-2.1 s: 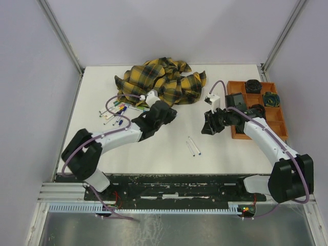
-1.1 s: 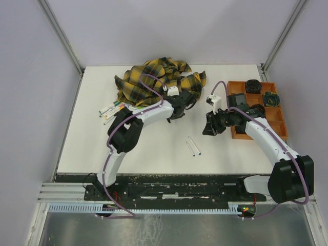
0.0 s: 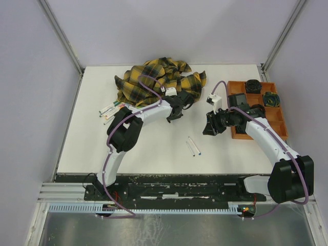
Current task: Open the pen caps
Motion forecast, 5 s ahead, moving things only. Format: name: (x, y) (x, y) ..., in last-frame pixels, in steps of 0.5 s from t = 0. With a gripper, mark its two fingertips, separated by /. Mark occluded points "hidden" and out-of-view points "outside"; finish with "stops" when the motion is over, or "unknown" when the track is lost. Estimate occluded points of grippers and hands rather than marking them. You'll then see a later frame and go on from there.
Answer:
white pen with dark blue tip: hidden hidden hidden hidden (116, 130) (117, 130) (120, 129) (123, 129) (125, 130) (139, 137) (166, 147)
robot's left gripper: (172, 117)/(174, 117) (172, 117)/(175, 117) (170, 115)/(173, 114) (143, 124)/(153, 123) (116, 124)/(129, 120) (114, 130)/(125, 125) (120, 130)/(124, 128) (122, 128)/(122, 128) (123, 127)/(123, 127) (138, 135)/(138, 135) (171, 144)/(171, 144)
robot's right gripper: (203, 132)/(207, 129) (204, 132)/(207, 129) (204, 132)/(208, 129) (204, 133)/(208, 130) (204, 133)/(208, 130) (204, 134)/(208, 130) (204, 134)/(208, 130) (204, 134)/(208, 130) (204, 133)/(208, 130) (202, 135)/(206, 130) (202, 156)/(201, 140)

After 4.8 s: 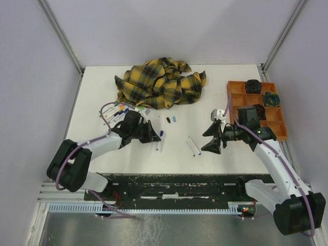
white pen with dark blue tip: (159, 142) (181, 156) (194, 164) (195, 165) (195, 165) (195, 166) (196, 166) (196, 167) (195, 167) (192, 147) (185, 130)
dark blue pen cap: (161, 133) (188, 148) (203, 157) (204, 159) (204, 161) (205, 162) (205, 162) (205, 162) (204, 161) (196, 139) (185, 120)
robot's left gripper: (160, 140)/(160, 140) (187, 156)/(187, 156) (198, 162)/(198, 162) (199, 162)/(199, 162) (199, 162)/(199, 162) (195, 159)/(198, 160) (194, 168)/(196, 170) (194, 172)/(194, 172) (194, 171)/(194, 171) (191, 151)/(191, 151) (187, 134)/(187, 135)
robot's right gripper: (201, 148)/(202, 135) (203, 160)/(200, 144) (205, 163)/(200, 149) (204, 160)/(202, 154) (205, 161)/(204, 159) (205, 164)/(203, 161) (204, 164)/(203, 162) (204, 164)/(203, 162) (206, 169)/(199, 154) (204, 160)/(201, 144) (199, 134)/(202, 127)

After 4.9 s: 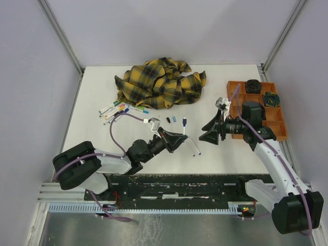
white pen with dark blue tip: (184, 130) (190, 126) (196, 128) (197, 127) (200, 130) (202, 134) (202, 136) (202, 132) (202, 125) (205, 132) (206, 135)
dark blue pen cap: (184, 121) (189, 116) (196, 118) (197, 117) (198, 119) (198, 124) (199, 125) (199, 122) (197, 106) hidden hidden
robot's left gripper: (187, 135)/(187, 135) (193, 130)/(193, 130) (199, 132)/(199, 132) (202, 130)/(202, 131) (185, 134)/(191, 140) (191, 118)/(194, 122) (200, 124)/(201, 125) (201, 121)/(201, 121) (192, 90)/(192, 90) (179, 86)/(179, 86) (179, 106)/(179, 106)
robot's right gripper: (199, 137)/(202, 129) (194, 128)/(198, 124) (193, 128)/(196, 124) (194, 126)/(194, 126) (196, 127)/(196, 127) (198, 132)/(198, 132) (198, 134)/(198, 134) (198, 133)/(198, 133) (198, 128)/(198, 128) (202, 131)/(202, 131) (204, 134)/(204, 134)

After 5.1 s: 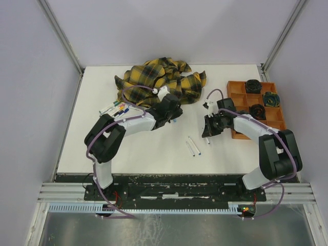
white pen with dark blue tip: (206, 135) (203, 138) (200, 141) (199, 141) stops
white pen with cyan tip: (135, 108) (135, 108) (135, 108) (135, 108) (135, 108) (135, 108) (135, 108) (135, 108) (133, 110) (133, 111) (140, 118)
cyan pen cap: hidden hidden hidden hidden hidden (146, 112) (146, 112) (145, 112) (143, 115) (141, 118) (144, 127)
robot's left gripper: (180, 110)/(180, 110) (180, 115)/(180, 115) (178, 117)/(179, 116) (178, 116)/(180, 116) (173, 103)/(178, 102) (129, 112)/(137, 109) (130, 114)/(136, 110) (132, 112)/(138, 108) (134, 112)/(135, 111) (134, 113)/(135, 112) (135, 119)/(135, 119)
robot's right gripper: (204, 136)/(204, 136) (201, 138)/(202, 138) (200, 139)/(201, 138) (198, 140)/(202, 139) (202, 132)/(205, 130) stops

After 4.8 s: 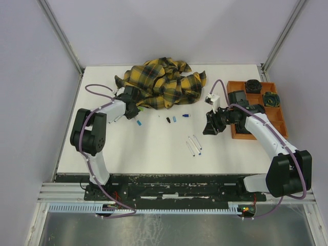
white pen with cyan tip: (133, 114) (154, 127) (175, 139) (189, 147) (192, 151) (195, 154) (200, 139) (201, 134) stops
cyan pen cap: (139, 122) (154, 136) (169, 149) (180, 157) (183, 159) (185, 160) (189, 138) (190, 130) (189, 127) stops
robot's left gripper: (134, 116)/(134, 116) (143, 120)/(143, 120) (176, 139)/(176, 139) (188, 148)/(188, 148) (192, 150)/(192, 150) (192, 149)/(193, 150) (174, 124)/(181, 131) (173, 123)/(178, 125) (181, 121)/(187, 122) (187, 121)/(190, 121) (191, 121)/(191, 121)
robot's right gripper: (203, 132)/(207, 129) (202, 133)/(205, 129) (200, 149)/(198, 133) (200, 150)/(193, 137) (197, 150)/(193, 146) (197, 149)/(196, 148) (205, 143)/(205, 141) (199, 136)/(200, 134) (198, 136)/(199, 134) (198, 137)/(199, 135) (197, 139)/(199, 134)

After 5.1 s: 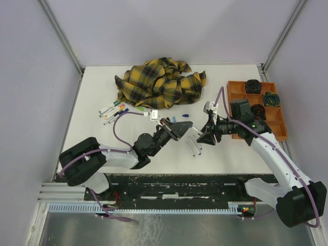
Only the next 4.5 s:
cyan pen cap: (190, 125) (193, 125) (182, 106) (164, 87) (163, 104) (167, 112) hidden hidden hidden hidden
robot's left gripper: (191, 122)/(191, 122) (194, 122)/(194, 122) (185, 104)/(185, 104) (165, 83)/(165, 83) (165, 102)/(165, 102) (168, 112)/(168, 112) (175, 121)/(175, 121) (190, 116)/(190, 116) (197, 117)/(197, 117) (193, 115)/(194, 115)
robot's right gripper: (197, 140)/(198, 134) (197, 136)/(198, 135) (196, 129)/(196, 129) (200, 135)/(200, 135) (204, 138)/(205, 138) (201, 137)/(204, 137) (202, 139)/(206, 137) (213, 124)/(220, 119) (220, 120)/(228, 115) (219, 121)/(227, 116)

